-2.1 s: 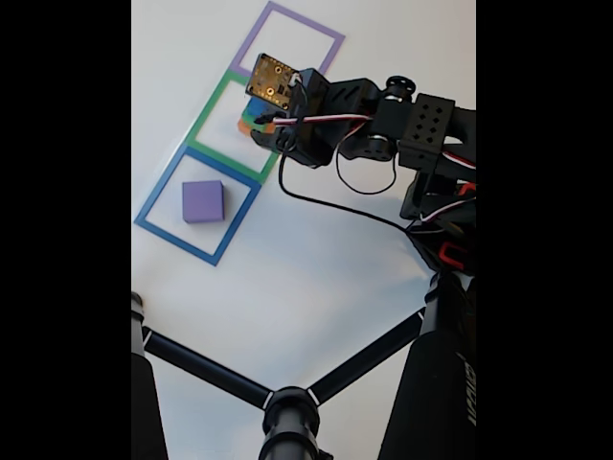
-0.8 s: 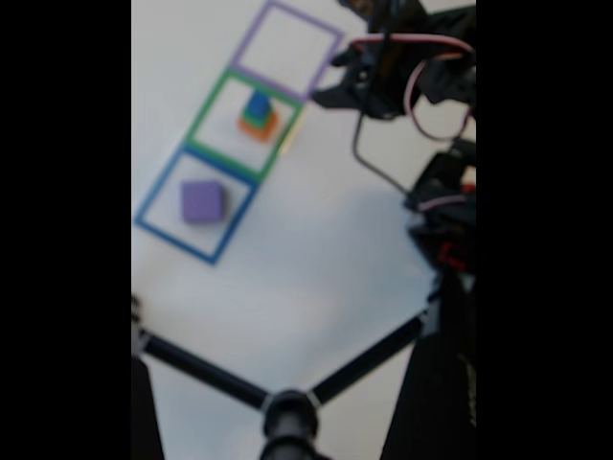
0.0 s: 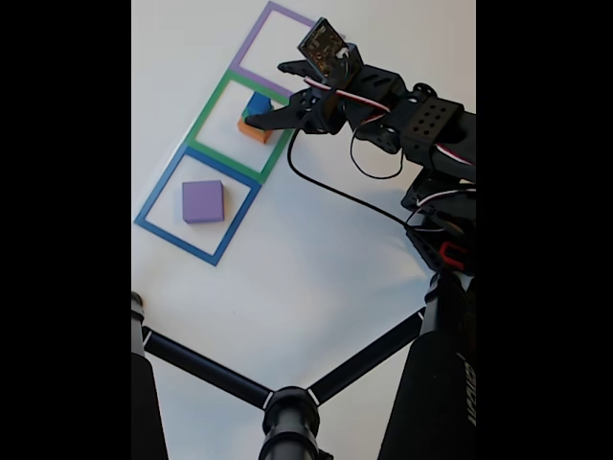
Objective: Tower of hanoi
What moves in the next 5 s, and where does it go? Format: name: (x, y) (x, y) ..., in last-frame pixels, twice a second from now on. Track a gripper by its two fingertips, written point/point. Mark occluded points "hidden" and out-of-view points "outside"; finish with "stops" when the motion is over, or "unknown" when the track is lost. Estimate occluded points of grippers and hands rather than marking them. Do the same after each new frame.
small blue cube: (259, 106) (259, 106) (259, 106) (259, 106) (258, 105) (257, 103) (273, 90) (322, 120) (322, 136) (303, 154) (222, 174)
black robot gripper: (279, 67)/(246, 120) (272, 84)/(243, 136) (267, 93)/(243, 135) (263, 91)/(244, 123) (263, 92)/(250, 114) (262, 90)/(248, 111) (279, 79)/(265, 103) (323, 103)/(312, 137) (320, 120)/(314, 155) (299, 138)/(296, 173) (222, 160)/(218, 188)

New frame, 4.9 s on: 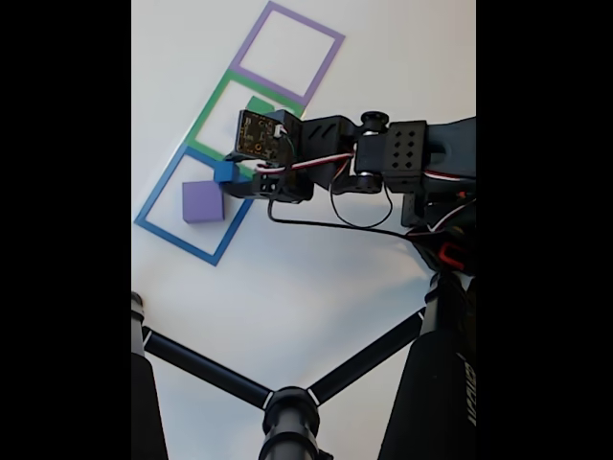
small blue cube: (226, 172) (208, 182) (203, 191) (201, 197) stops
black robot gripper: (225, 158)/(221, 186) (208, 169)/(203, 195) (203, 178)/(199, 204) (201, 184)/(197, 210) (197, 182)/(193, 224) (210, 154)/(207, 180) (277, 105)/(273, 122) (347, 65)/(340, 78) (357, 50)/(337, 81) (301, 54)/(268, 103) (264, 64)/(235, 113)

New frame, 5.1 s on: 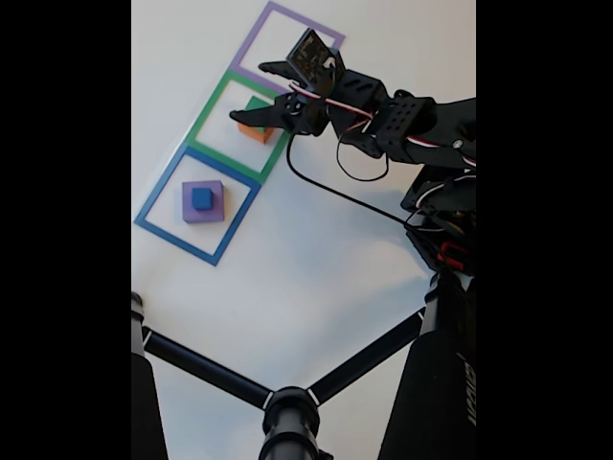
green cube: (258, 114) (258, 114) (258, 114) (258, 114) (258, 114) (258, 113) (258, 113) (252, 93) (310, 59) (369, 26) (359, 28)
black robot gripper: (260, 66)/(231, 115) (268, 83)/(239, 130) (265, 89)/(239, 136) (266, 92)/(240, 138) (265, 95)/(242, 136) (263, 98)/(247, 124) (263, 98)/(247, 124) (259, 77)/(240, 104) (320, 45)/(296, 73) (382, 12)/(351, 41) (371, 16)/(341, 40)

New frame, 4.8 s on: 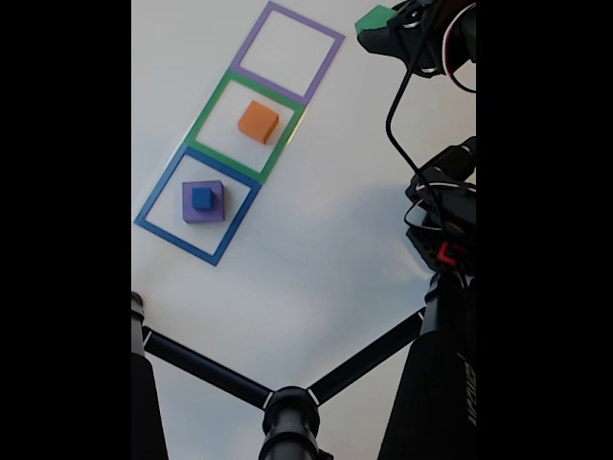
green cube: (377, 23) (330, 34) (308, 41) (302, 48) (296, 55) stops
black robot gripper: (390, 10)/(358, 37) (343, 25)/(315, 44) (320, 30)/(294, 48) (313, 36)/(288, 54) (306, 43)/(283, 60) (306, 47)/(276, 72) (301, 24)/(274, 44) (316, 52)/(301, 69) (327, 81)/(322, 96) (324, 112)/(323, 128) (308, 137)/(308, 160)

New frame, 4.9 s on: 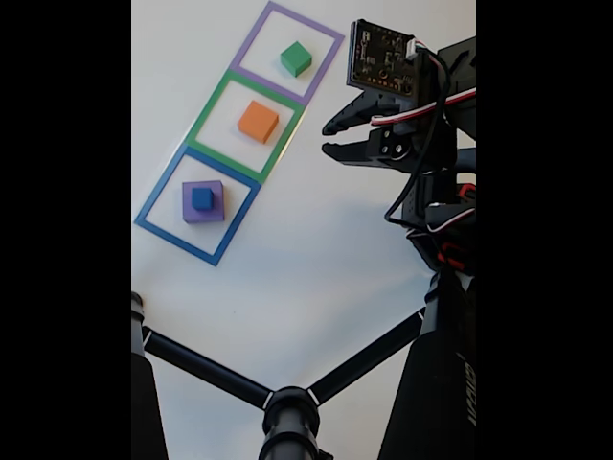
small blue cube: (202, 199) (202, 199) (202, 199) (202, 199) (202, 199) (202, 199) (202, 198) (202, 195) (209, 191) (211, 145) (294, 59)
black robot gripper: (323, 131)/(323, 148) (251, 159)/(248, 210) (232, 161)/(228, 218) (217, 165)/(213, 225) (208, 171)/(205, 230) (200, 177)/(198, 233) (198, 184)/(196, 228) (198, 183)/(196, 207) (205, 179)/(203, 204) (209, 131)/(202, 158) (300, 44)/(280, 76)

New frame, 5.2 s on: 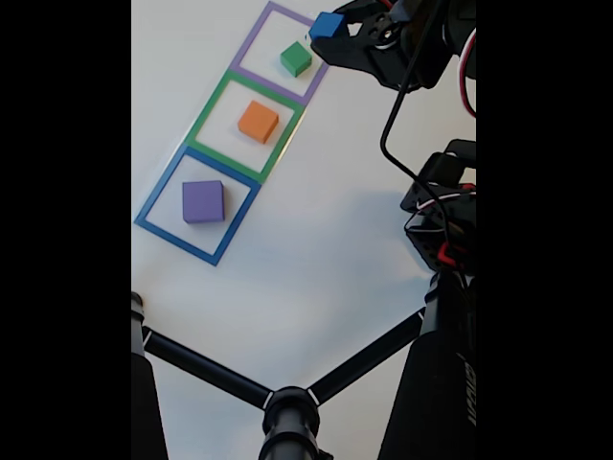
small blue cube: (329, 27) hidden (348, 0) (329, 30) (307, 39) (301, 46) (297, 46) (296, 49) stops
black robot gripper: (336, 11)/(312, 44) (369, 0)/(346, 3) (360, 0)/(337, 11) (339, 22)/(315, 37) (319, 32)/(296, 46) (309, 36)/(289, 51) (305, 36)/(285, 51) (304, 39)/(284, 55) (302, 40)/(270, 67) (325, 50)/(303, 73) (348, 59)/(335, 79)

